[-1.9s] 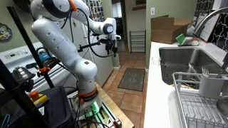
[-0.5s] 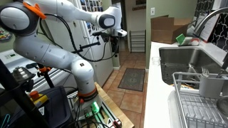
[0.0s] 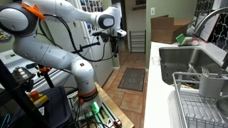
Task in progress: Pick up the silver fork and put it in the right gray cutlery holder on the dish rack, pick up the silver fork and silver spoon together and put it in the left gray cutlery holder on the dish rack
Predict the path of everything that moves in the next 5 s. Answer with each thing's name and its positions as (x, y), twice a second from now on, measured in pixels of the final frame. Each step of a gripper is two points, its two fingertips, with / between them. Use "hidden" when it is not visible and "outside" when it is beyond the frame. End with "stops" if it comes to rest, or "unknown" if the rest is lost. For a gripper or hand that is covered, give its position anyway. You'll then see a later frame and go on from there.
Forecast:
gripper: (116, 57)/(113, 53) (120, 57)/(118, 52) (136, 54)/(137, 49) (146, 53)/(148, 46) (157, 52)/(164, 44) (174, 62)/(188, 53) (185, 69)/(202, 59) (190, 70)/(206, 59) (199, 75)/(214, 63) (201, 76)/(211, 67) (208, 74)/(211, 72)

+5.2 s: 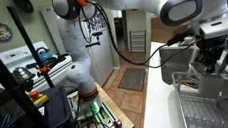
silver fork: (209, 81) (208, 81) (208, 80) (208, 80) (208, 80) (212, 76) (216, 71) (220, 66) (222, 61) (224, 55) (227, 57)
gripper: (210, 73)/(211, 72) (206, 75)/(213, 69) (202, 74)/(214, 63) (198, 72)/(214, 64) (200, 72)/(212, 67) (211, 68)/(212, 67) (212, 67)/(213, 67) (222, 49)/(224, 49) outside outside outside

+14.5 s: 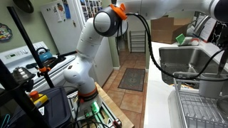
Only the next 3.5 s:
silver fork: hidden hidden (226, 66) (225, 66) (224, 66) (221, 67) (216, 70) (214, 75)
silver spoon: hidden hidden (227, 67) (226, 67) (225, 67) (223, 68) (218, 70) (216, 75)
gripper: outside outside outside outside outside outside outside (227, 65)/(227, 63)

